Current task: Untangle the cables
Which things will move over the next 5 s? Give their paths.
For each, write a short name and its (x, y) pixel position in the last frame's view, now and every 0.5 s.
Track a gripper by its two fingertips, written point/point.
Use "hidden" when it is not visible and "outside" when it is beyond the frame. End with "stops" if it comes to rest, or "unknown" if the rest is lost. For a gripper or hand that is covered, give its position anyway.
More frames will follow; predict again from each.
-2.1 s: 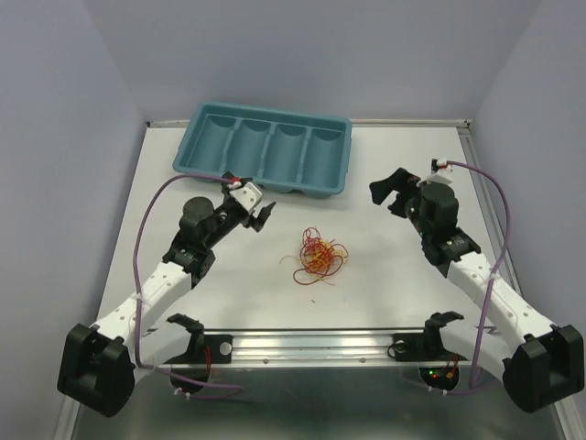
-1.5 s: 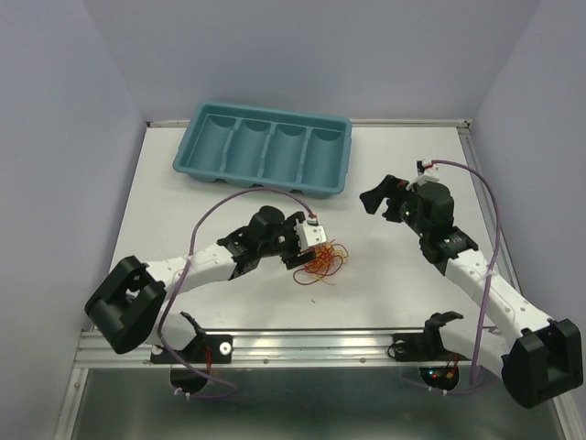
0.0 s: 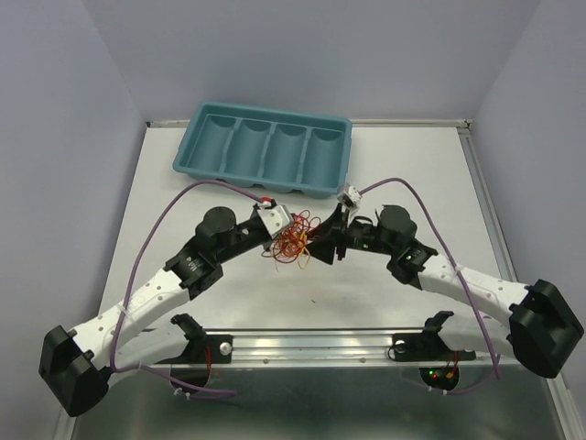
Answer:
thin orange wire: (292, 240) (311, 210) (312, 212) (285, 262) (273, 244) (250, 219) (342, 196) (388, 190) (355, 187) stops
thin red wire: (291, 236) (297, 209) (295, 209) (281, 250) (271, 231) (204, 177) (181, 178) (205, 207) (251, 225) (275, 216) (237, 198)
kinked bright red cable: (293, 235) (300, 210) (297, 211) (281, 249) (269, 236) (233, 209) (231, 223) (226, 235) (249, 256) (305, 261) (330, 250)
long dark red cable: (289, 238) (287, 209) (284, 203) (281, 236) (274, 219) (195, 163) (162, 167) (202, 188) (258, 198) (268, 191) (243, 177)
yellow cable: (298, 245) (311, 209) (310, 212) (288, 272) (268, 249) (246, 223) (259, 209) (236, 230) (233, 252) (287, 261) (279, 261)
tangle of thin pink and orange wires: (290, 239) (302, 211) (302, 211) (282, 256) (271, 235) (204, 176) (178, 173) (206, 204) (251, 223) (272, 213) (241, 201)
robot's left gripper: (296, 217)/(296, 217) (253, 182)/(253, 182) (254, 181)/(254, 181) (278, 210)/(278, 210) (274, 193)/(274, 193) (173, 94)/(173, 94) (74, 115)/(74, 115) (173, 127)/(173, 127) (247, 158)/(247, 158) (265, 162)/(265, 162) (132, 130)/(132, 130)
robot's right gripper: (299, 251)/(302, 239) (330, 207)/(330, 207) (367, 194)/(380, 195) (294, 255)/(310, 233) (276, 254)/(283, 246) (280, 241)/(280, 241) (380, 199)/(380, 199) (376, 200)/(401, 207) (317, 229)/(340, 216) (277, 259)/(284, 244) (330, 200)/(330, 200)

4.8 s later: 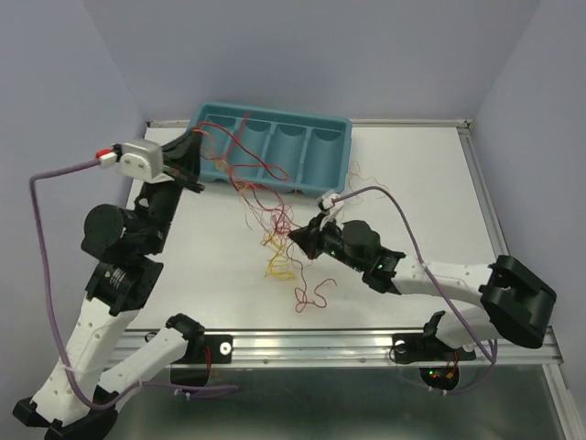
thin orange wire: (355, 187) (355, 187) (355, 187) (356, 187) (357, 187) (358, 188) (358, 191) (357, 198) (360, 209) (363, 216) (362, 218)
thin red wire: (262, 202) (198, 193) (164, 187) (187, 199) (219, 221) (251, 243) (270, 256) stops
kinked bright red cable: (299, 261) (378, 233) (383, 236) (329, 257) (326, 254) (324, 251) stops
long dark red cable: (252, 172) (229, 184) (205, 193) (206, 211) (227, 240) (248, 269) (260, 285) stops
yellow cable: (278, 257) (281, 268) (283, 275) stops
tangle of thin pink and orange wires: (257, 197) (215, 207) (181, 202) (188, 202) (219, 225) (250, 248) (269, 262) stops
robot's left gripper: (193, 127)/(193, 127) (53, 151)/(53, 151) (83, 143)/(83, 143) (163, 143)/(163, 143) (256, 201)/(256, 201) (286, 221)/(297, 254) (271, 204)/(289, 237) (289, 188)/(308, 217) (324, 188)/(339, 216) (338, 177)/(352, 206) (342, 206)/(349, 237)
robot's right gripper: (291, 231)/(291, 231) (418, 198)/(418, 198) (410, 193)/(438, 209) (376, 196)/(409, 206) (360, 201)/(390, 207) (336, 213)/(363, 212) (343, 207)/(343, 207) (351, 188)/(351, 188) (362, 183)/(362, 183) (368, 186)/(368, 186) (370, 188)/(370, 188)

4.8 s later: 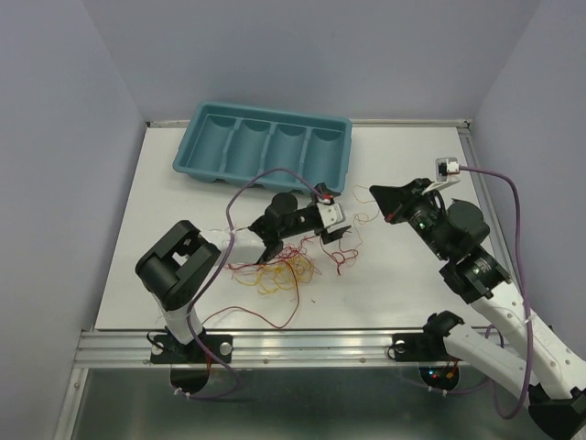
thin orange wire: (363, 218) (360, 217) (355, 210) (346, 188) (337, 156) (338, 161) (336, 167) (329, 166) (322, 165) stops
robot's left gripper: (341, 195)/(351, 225) (349, 197)/(357, 227) (358, 212)/(358, 212) (337, 164)/(337, 164) (317, 101)/(317, 101) (312, 135)/(312, 135) (322, 155)/(322, 155) (317, 161)/(319, 162) (303, 155)/(316, 165) (295, 150)/(310, 165) (266, 173)/(286, 192)
robot's right gripper: (370, 187)/(370, 187) (366, 191)/(366, 191) (367, 191)/(367, 191) (351, 193)/(372, 196) (369, 189)/(392, 196) (375, 188)/(398, 196) (373, 190)/(396, 198) (374, 189)/(397, 197) (371, 191)/(395, 199) (356, 199)/(381, 205) (306, 239)/(334, 228)

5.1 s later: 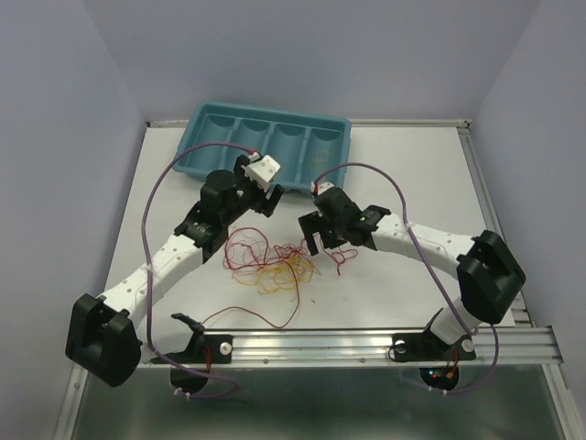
thin red wire: (270, 256) (272, 255) (302, 230) (319, 234) (328, 238) (335, 240) (344, 234) (353, 226) (353, 225) (349, 233) (334, 216)
kinked bright red cable: (322, 249) (321, 250) (341, 210) (341, 221) (343, 227) (349, 227) (379, 206) (395, 175) (431, 166) (425, 172) (451, 176)
long dark red cable: (259, 281) (259, 281) (266, 279) (278, 278) (284, 279) stops
tangle of thin pink and orange wires: (269, 260) (269, 260) (281, 254) (304, 256) (316, 259) (318, 261) (319, 261) (319, 259) (311, 258) (317, 257) (310, 252)
robot's left gripper: (261, 172)/(282, 191) (259, 171)/(281, 189) (278, 185)/(294, 208) (289, 198)/(300, 230) (316, 213)/(325, 241) (331, 219)/(338, 240) (344, 236)/(344, 236) (345, 230)/(345, 230) (337, 222)/(340, 231) (320, 225)/(320, 225) (296, 199)/(296, 199)
robot's right gripper: (311, 246)/(338, 235) (333, 254)/(339, 251) (347, 204)/(347, 204) (335, 215)/(335, 215) (341, 218)/(341, 218) (343, 216)/(343, 216) (372, 199)/(372, 199) (408, 142)/(408, 142) (453, 122)/(453, 122) (445, 127)/(445, 127) (499, 138)/(499, 138)

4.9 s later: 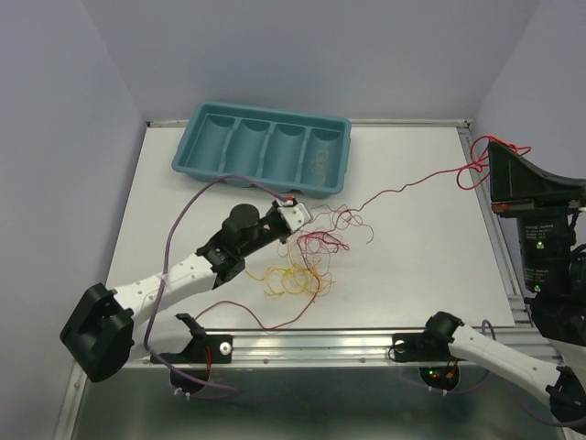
thin red wire: (341, 219) (290, 192) (244, 176) (192, 166) (179, 158) (215, 139) (250, 113) (271, 107) (278, 134) (281, 150) (279, 160)
kinked bright red cable: (449, 174) (463, 188) (477, 198) (524, 224) (540, 216) (448, 214) (374, 216) (378, 217) (382, 216) stops
long dark red cable: (285, 280) (278, 273) (270, 269) (260, 268) (255, 265) stops
tangle of thin pink and orange wires: (311, 253) (298, 248) (285, 249) (273, 252) (266, 249) stops
robot's left gripper: (305, 209)/(305, 209) (221, 155)/(221, 155) (169, 146)/(169, 146) (108, 149)/(108, 149) (144, 140)/(144, 140) (200, 140)/(200, 140) (232, 84)/(232, 84) (254, 79)/(254, 79) (258, 118)/(258, 118) (273, 149)/(273, 149) (263, 162)/(276, 166)
robot's right gripper: (491, 136)/(491, 136) outside outside outside (557, 161)/(557, 161) (432, 141)/(432, 141) (389, 188)/(389, 188) (401, 190)/(401, 190) (406, 190)/(406, 190) stops

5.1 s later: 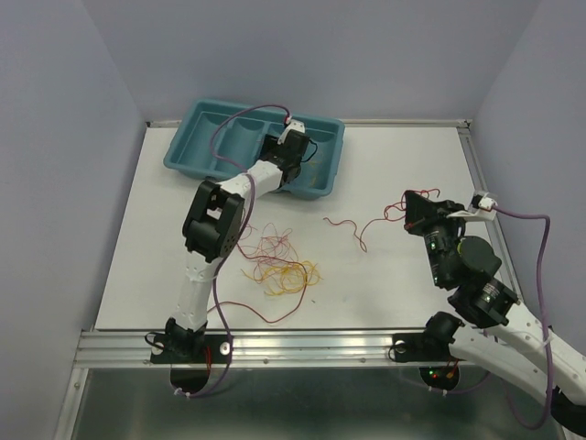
kinked bright red cable: (383, 216) (375, 218) (369, 218) (363, 219) (357, 219) (347, 197) (329, 195) (311, 210) (306, 198) (295, 184) (275, 137)
robot's left gripper: (261, 161)/(280, 166) (262, 144)/(289, 155) (323, 191)/(333, 219) (355, 203)/(361, 230) (358, 210)/(358, 210) (333, 159)/(333, 159) (331, 148)/(331, 148) (322, 161)/(322, 161) (307, 150)/(307, 150) (286, 131)/(286, 131) (262, 70)/(262, 70)
robot's right gripper: (407, 190)/(407, 190) (391, 193)/(391, 193) (376, 197)/(376, 197) (366, 200)/(366, 200) (361, 201)/(361, 201) (350, 204)/(350, 204) (326, 211)/(326, 211) (311, 217)/(311, 217) (305, 217)/(313, 210) (319, 215)/(342, 197) (320, 213)/(344, 197)

